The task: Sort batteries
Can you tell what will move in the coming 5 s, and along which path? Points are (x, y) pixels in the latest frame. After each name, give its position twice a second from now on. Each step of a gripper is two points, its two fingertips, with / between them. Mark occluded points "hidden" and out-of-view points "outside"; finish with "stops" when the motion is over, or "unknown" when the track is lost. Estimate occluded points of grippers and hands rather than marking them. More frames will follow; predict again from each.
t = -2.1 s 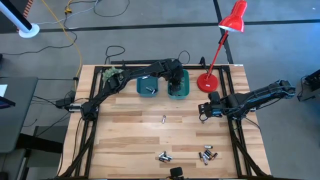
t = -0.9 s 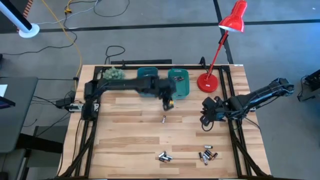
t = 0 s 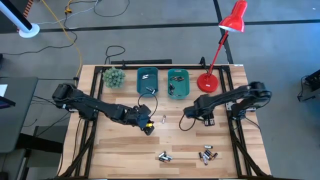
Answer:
robot's left gripper: (151, 118)/(154, 122) (150, 118)/(153, 122) (144, 116)/(147, 121) (139, 113)/(142, 118) (134, 111)/(136, 115) (126, 108)/(128, 112) (124, 107)/(126, 112) (125, 105)/(127, 109) (129, 105)/(130, 110) (139, 109)/(141, 114) (157, 114)/(161, 117)
robot's right gripper: (210, 114)/(209, 108) (207, 124)/(204, 119) (204, 123)/(203, 122) (193, 116)/(193, 116) (159, 95)/(160, 95) (146, 85)/(146, 84) (149, 84)/(151, 82) (150, 80)/(152, 78) (160, 84)/(162, 81) (187, 104)/(190, 101) (198, 115)/(201, 113)

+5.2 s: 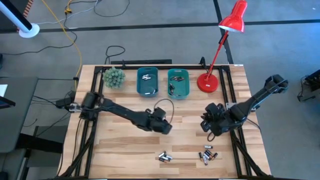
robot's left gripper: (161, 116)/(166, 119) (162, 115)/(166, 117) (162, 118)/(165, 120) (162, 117)/(163, 118) (161, 97)/(162, 98) (152, 81)/(153, 82) (149, 83)/(149, 84) (149, 81)/(150, 84) (148, 81)/(149, 84) (155, 80)/(156, 83) (163, 96)/(165, 100)
robot's right gripper: (201, 117)/(203, 114) (208, 119)/(211, 116) (210, 118)/(213, 115) (210, 118)/(213, 116) (203, 125)/(205, 123) (193, 123)/(196, 122) (188, 117)/(191, 117) (187, 114)/(190, 114) (187, 115)/(190, 114) (191, 119)/(194, 118) (201, 122)/(203, 119)

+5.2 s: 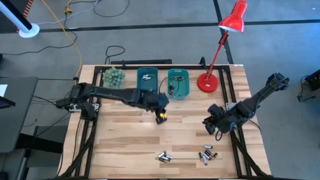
robot's left gripper: (164, 106)/(166, 109) (164, 117)/(165, 122) (161, 127)/(162, 131) (164, 149)/(166, 153) (162, 150)/(164, 153) (161, 150)/(163, 154) (160, 150)/(162, 154) (158, 147)/(161, 150) (162, 150)/(164, 154) (160, 149)/(162, 153) (158, 148)/(159, 152)
robot's right gripper: (202, 123)/(204, 120) (203, 124)/(205, 121) (202, 125)/(204, 123) (204, 129)/(206, 126) (205, 131)/(207, 128) stops

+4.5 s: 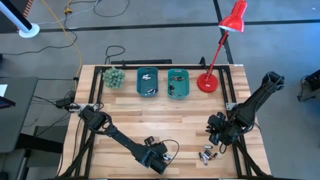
robot's left gripper: (160, 149)/(162, 153) (158, 148)/(159, 152) (160, 147)/(161, 148) (163, 111)/(164, 112) (152, 84)/(153, 85) (148, 86)/(149, 87) (147, 85)/(149, 89) (151, 82)/(152, 85) (159, 76)/(161, 80) (169, 93)/(171, 98) (166, 120)/(169, 125)
robot's right gripper: (206, 131)/(207, 128) (205, 131)/(207, 128) (206, 133)/(207, 130) (203, 128)/(205, 125) (200, 120)/(202, 118) (199, 116)/(202, 114) (198, 114)/(201, 113) (198, 114)/(201, 113) (198, 114)/(201, 112) (199, 116)/(201, 114) (201, 121)/(203, 118)

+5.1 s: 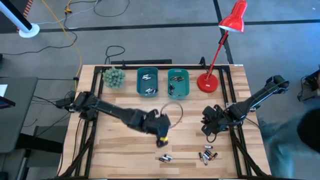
silver battery with black end: (169, 156) (169, 156) (169, 156) (169, 156) (169, 156) (174, 151) (180, 146) (186, 142) (192, 137) (197, 132) hidden
silver battery with black end: (166, 159) hidden hidden hidden (167, 157) (170, 156) (174, 155) (177, 154) (180, 153) (183, 152) (186, 151)
robot's left gripper: (166, 125)/(168, 131) (165, 144)/(164, 150) (166, 160)/(165, 166) (164, 161)/(164, 166) (161, 160)/(161, 165) (162, 159)/(162, 164) (160, 158)/(162, 162) (161, 156)/(164, 159) (161, 155)/(164, 158) (154, 151)/(157, 154) (154, 148)/(155, 149)

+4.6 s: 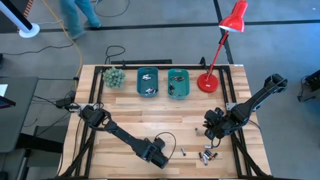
silver battery with black end: (198, 132) hidden hidden hidden hidden hidden hidden hidden (223, 109) stops
silver battery with black end: (183, 152) (186, 150) (189, 149) (190, 149) (188, 150) stops
robot's left gripper: (154, 150)/(156, 153) (155, 147)/(155, 148) (159, 118)/(160, 119) (167, 87)/(168, 88) (172, 84)/(173, 85) (176, 86)/(176, 88) (176, 85)/(176, 88) (174, 79)/(174, 82) (159, 81)/(160, 84) (146, 88)/(148, 90) (147, 89)/(148, 91)
robot's right gripper: (203, 126)/(204, 123) (203, 126)/(205, 123) (204, 127)/(206, 124) (202, 123)/(204, 121) (200, 118)/(203, 116) (200, 117)/(202, 115) (200, 116)/(203, 115) (198, 109)/(201, 108) (201, 102)/(204, 100) (213, 102)/(216, 100) (215, 104)/(221, 100)

